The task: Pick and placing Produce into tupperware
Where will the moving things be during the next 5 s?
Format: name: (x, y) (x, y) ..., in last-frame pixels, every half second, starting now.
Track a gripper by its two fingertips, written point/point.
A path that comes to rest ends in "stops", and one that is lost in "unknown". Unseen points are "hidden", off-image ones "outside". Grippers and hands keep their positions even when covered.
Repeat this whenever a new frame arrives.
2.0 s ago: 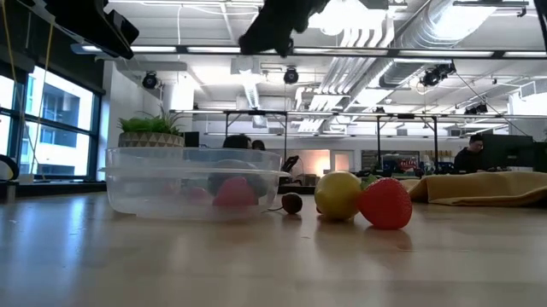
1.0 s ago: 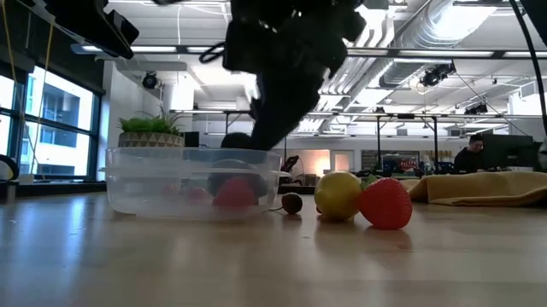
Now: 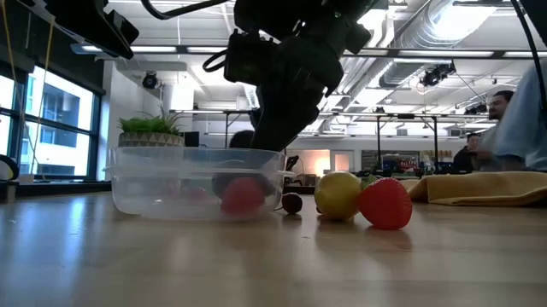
robot's right gripper: (246, 170)/(244, 176) (252, 103)/(250, 116) (343, 95)/(353, 102) (369, 128)/(386, 130) (349, 140)/(371, 142) (362, 164)/(388, 163) (350, 178)/(378, 183) (366, 183)/(397, 190) (360, 199)/(389, 205) (357, 207)/(386, 213) (359, 207)/(382, 212)

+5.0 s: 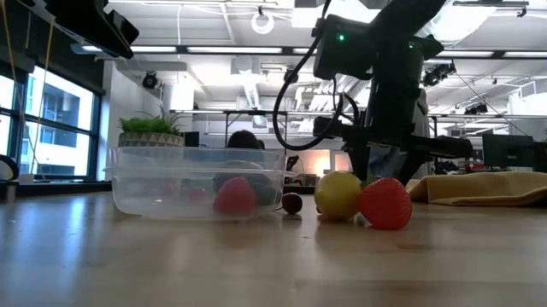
leafy red strawberry: hidden (363, 190) (326, 116) (265, 50) (238, 108) (236, 134) (233, 162) (225, 189) stops
robot's right gripper: (359, 207)/(382, 212) (349, 201)/(371, 206) (309, 118)/(325, 130) (250, 42)/(257, 61) (224, 108)/(232, 118) (223, 162)/(229, 166) (224, 165)/(232, 170) (215, 135)/(228, 145) (277, 25)/(292, 46) outside/(531, 0) outside

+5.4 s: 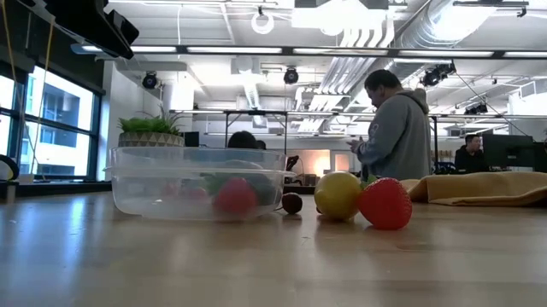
green pear: hidden hidden hidden hidden hidden hidden hidden hidden (187, 120) (192, 148) (196, 170)
robot's right gripper: outside outside outside outside outside outside outside outside (176, 110)/(195, 130) (188, 165)/(204, 176) (189, 168)/(205, 179)

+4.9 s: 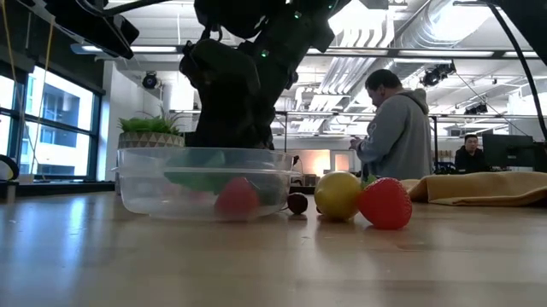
green pear: (196, 170) (196, 170) (194, 177) (192, 182) stops
robot's right gripper: (189, 168)/(205, 179) (187, 167)/(204, 178) (180, 160)/(202, 175) (218, 69)/(241, 98) outside/(388, 18) outside outside outside outside outside outside

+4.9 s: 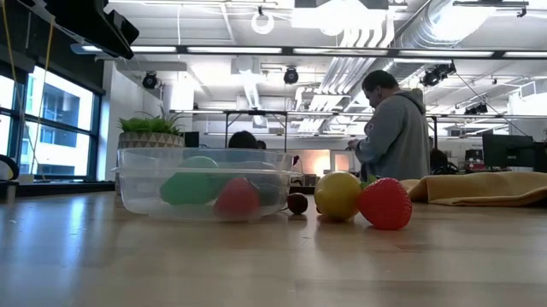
small pink fruit: hidden hidden hidden hidden hidden hidden (232, 112) (243, 139) (257, 173) (268, 200) (268, 200)
robot's right gripper: outside outside outside outside outside outside/(256, 0) (221, 99)/(226, 108) (231, 146)/(237, 156) (228, 138)/(235, 149) (216, 112)/(221, 128) (244, 142)/(246, 150)

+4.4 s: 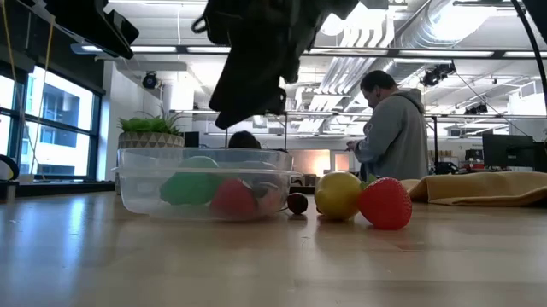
clear plastic container: (206, 184) (206, 184) (209, 184) (223, 183) (232, 182) stops
leafy red strawberry: (232, 190) (232, 190) (236, 190) (255, 192) (266, 193) stops
red strawberry: (232, 199) (232, 199) (238, 199) (263, 202) (279, 203) stops
dark avocado: (250, 182) (250, 182) (254, 182) (271, 182) (282, 182) stops
yellow lemon: (338, 195) (338, 195) (342, 195) (357, 196) stops
large red strawberry: (385, 203) (385, 203) (389, 203) (406, 205) (416, 206) stops
robot's right gripper: (211, 110)/(217, 127) (242, 142)/(244, 150) (256, 157)/(255, 163) (294, 153)/(284, 164) (258, 120)/(254, 132) (236, 67)/(242, 77) (251, 105)/(259, 112) (239, 132)/(249, 139) (233, 162)/(244, 169) (222, 166)/(239, 176) (217, 178)/(234, 184)

